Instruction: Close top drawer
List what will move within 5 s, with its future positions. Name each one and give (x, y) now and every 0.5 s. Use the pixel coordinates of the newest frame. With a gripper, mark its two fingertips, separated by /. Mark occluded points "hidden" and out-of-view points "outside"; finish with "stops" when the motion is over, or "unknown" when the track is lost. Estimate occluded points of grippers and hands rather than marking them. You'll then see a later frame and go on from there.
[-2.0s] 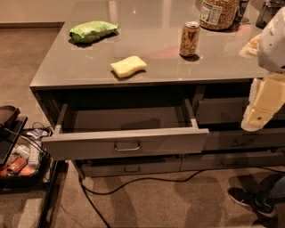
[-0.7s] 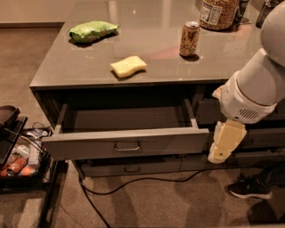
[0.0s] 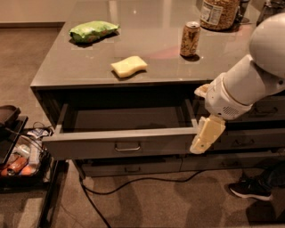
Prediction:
robot gripper: (195, 151)/(195, 92) (191, 152)/(191, 93) (183, 150)/(182, 94) (173, 148)/(174, 95) (168, 146)/(170, 96) (161, 152)/(163, 105) (146, 152)/(149, 108) (148, 147)/(151, 105) (149, 142)/(153, 102) stops

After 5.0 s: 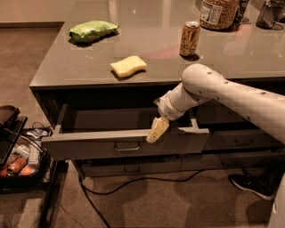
gray drawer with metal handle: (126, 130) (126, 130) (126, 128) (125, 123) (125, 118) (125, 122) stops
robot gripper: (150, 141)/(154, 102) (141, 139)/(144, 102) (135, 136)/(136, 103) (132, 129)/(131, 109) (130, 119)/(130, 108) (130, 129)/(130, 111) (132, 136)/(136, 99) (130, 136)/(133, 98) (131, 139)/(134, 101) (135, 154)/(141, 109) (136, 162)/(143, 117)

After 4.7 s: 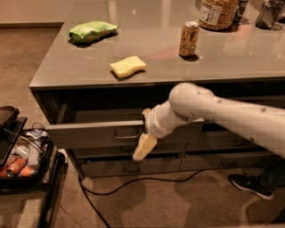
robot gripper: (136, 159)/(143, 112) (136, 163)/(143, 120) (135, 167)/(143, 127) (136, 158)/(141, 131) (136, 148)/(139, 135) (136, 142)/(137, 137) (135, 141)/(136, 137) (134, 140)/(135, 135) (132, 136)/(133, 132) (130, 132)/(131, 128) (128, 130)/(129, 126)

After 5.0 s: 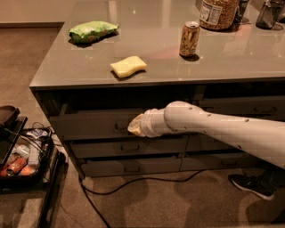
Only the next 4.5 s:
robot gripper: (128, 130)/(129, 126) (128, 127)/(129, 124) (127, 125)/(128, 121) (127, 123)/(128, 119) (127, 122)/(128, 118) (127, 121)/(128, 118) (127, 121)/(128, 118) (125, 126)/(129, 116) (123, 136)/(131, 111) (122, 142)/(132, 109)

